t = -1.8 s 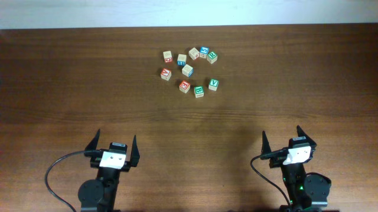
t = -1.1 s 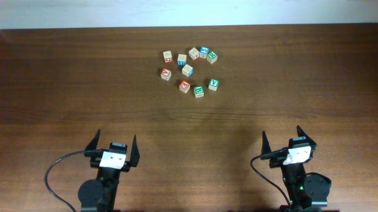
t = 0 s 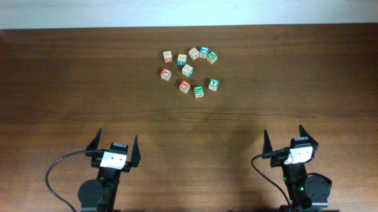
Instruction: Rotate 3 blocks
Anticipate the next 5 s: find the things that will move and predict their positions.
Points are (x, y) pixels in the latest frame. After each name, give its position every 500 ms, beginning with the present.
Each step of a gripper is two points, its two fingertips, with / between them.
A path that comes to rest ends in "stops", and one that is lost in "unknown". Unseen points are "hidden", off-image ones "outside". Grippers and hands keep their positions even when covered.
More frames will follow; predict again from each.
green V block: (213, 85) (213, 85) (213, 85) (213, 85) (214, 88) (215, 92) (216, 96) (217, 107) stops
green B block: (199, 91) (199, 91) (199, 91) (199, 91) (199, 91) (199, 91) (199, 91) (199, 91) (199, 93) (200, 100) (201, 112)
plain-topped wooden block: (187, 71) (187, 71) (187, 71) (187, 71) (187, 71) (187, 71) (187, 71) (187, 71) (192, 79) (198, 90) (192, 105)
robot's left gripper: (102, 130)/(134, 136) (100, 125)/(133, 132) (106, 93)/(137, 103) (130, 86)/(154, 94) (103, 91)/(132, 84) stops
robot's right gripper: (266, 132)/(298, 127) (273, 128)/(307, 122) (265, 104)/(295, 96) (237, 73)/(255, 72) (207, 59)/(225, 62) (210, 77)/(220, 79) (213, 98)/(222, 99) (194, 69)/(215, 67) (181, 63)/(194, 64) (196, 84)/(201, 85) (181, 104)/(191, 103)

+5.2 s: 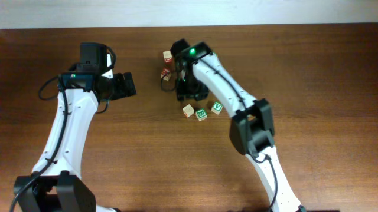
green V block: (217, 108) (217, 108) (217, 108) (218, 109) (222, 112) (224, 116) stops
green B block: (201, 115) (201, 115) (201, 115) (201, 115) (201, 115) (201, 115) (202, 116) (210, 117) (216, 117) stops
robot's left gripper: (102, 94)/(131, 87) (114, 92)/(144, 88) (124, 96)/(150, 95) (136, 91)/(161, 88) (136, 91)/(162, 87) (136, 91)/(163, 87) (114, 92)/(141, 84) stops
robot's right gripper: (181, 100)/(196, 98) (245, 78)/(269, 79) (220, 106)/(238, 106) (211, 105)/(226, 98) (219, 109)/(223, 108) (201, 101)/(216, 99) (198, 112)/(206, 109) (207, 116)/(212, 115) (208, 107)/(221, 106) (182, 103)/(198, 97) (187, 109)/(193, 106)

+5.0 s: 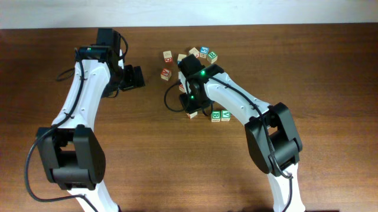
green V block: (225, 115) (225, 115) (225, 115) (226, 115) (226, 115) (226, 115) (224, 116) (212, 117) hidden hidden hidden
green B block: (216, 117) (216, 117) (216, 116) (217, 116) (217, 116) (217, 116) (215, 116) (203, 117) (200, 117) hidden hidden
plain-topped wooden block: (191, 112) (199, 115) (205, 117) (209, 117) (209, 117) (209, 117) (207, 117) (194, 116) (192, 116) stops
robot's left gripper: (114, 92)/(141, 83) (114, 92)/(141, 83) (114, 92)/(141, 83) (112, 89)/(138, 80) (141, 87)/(161, 84) (177, 109)/(183, 108) (191, 113)/(191, 113) (182, 115)/(182, 115) (176, 111)/(176, 111) (145, 108)/(148, 107) (144, 109)/(147, 108)
robot's right gripper: (187, 109)/(193, 106) (198, 113)/(208, 112) (204, 112)/(215, 111) (208, 90)/(225, 88) (240, 93)/(261, 93) (241, 109)/(248, 110) (231, 112)/(234, 113) (217, 116)/(219, 117) (219, 113)/(224, 114) (197, 126)/(209, 127) (198, 125)/(209, 127)

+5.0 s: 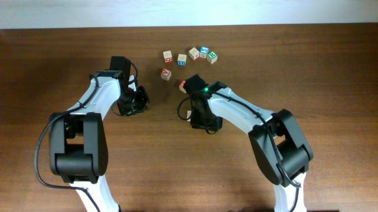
robot's left gripper: (144, 109)/(147, 108) (144, 110)/(147, 108) (144, 110)/(147, 108) (144, 110)/(147, 108) (144, 110)/(147, 108) (144, 110)/(147, 108) (156, 111)/(156, 111) (173, 109)/(173, 109) (178, 111)/(178, 111) (174, 114)/(174, 114) (178, 116)/(178, 116)
robot's right gripper: (198, 125)/(209, 127) (201, 126)/(209, 127) (196, 100)/(207, 100) (202, 102)/(211, 102) (201, 107)/(210, 106) (201, 108)/(210, 108) (225, 96)/(235, 97) (217, 117)/(221, 117) (208, 115)/(211, 116) (223, 110)/(225, 110) (222, 111)/(222, 111)

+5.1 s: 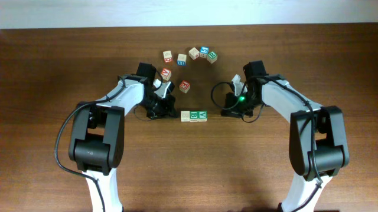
green V block: (203, 116) (203, 116) (203, 116) (203, 116) (203, 116) (203, 116) (203, 116) (202, 116) (201, 115) (197, 114) (194, 114)
green B block: (194, 116) (194, 116) (194, 116) (194, 116) (194, 116) (194, 116) (195, 116) (194, 116) (193, 115) (188, 115) (185, 114)
plain-topped wooden block: (185, 116) (185, 116) (185, 116) (185, 116) (185, 116) (186, 116) (186, 116) (185, 116) (184, 115) (180, 115) (177, 115)
robot's right gripper: (221, 112)/(221, 112) (219, 111)/(219, 112) (217, 112)/(218, 112) (217, 113)/(218, 113) (217, 114)/(218, 114) (217, 114)/(217, 114) (208, 115)/(208, 115) (206, 114)/(206, 114) (205, 114)/(205, 114) (201, 113)/(201, 113) (197, 111)/(197, 111)

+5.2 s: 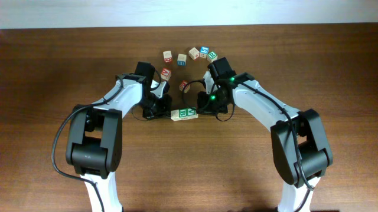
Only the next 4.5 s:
robot's left gripper: (174, 116)/(174, 116) (170, 119)/(170, 119) (169, 119)/(169, 119) (173, 120)/(173, 120) (168, 120)/(168, 120) (170, 119)/(170, 119) (171, 117)/(171, 117) (169, 118)/(169, 118) (167, 118)/(167, 118) (164, 117)/(164, 117)
robot's right gripper: (196, 111)/(196, 111) (193, 114)/(194, 114) (194, 115)/(194, 115) (199, 117)/(199, 117) (199, 118)/(202, 118) (197, 119)/(197, 119) (197, 119)/(197, 119) (194, 116)/(194, 116) (191, 116)/(192, 116) (183, 111)/(183, 111)

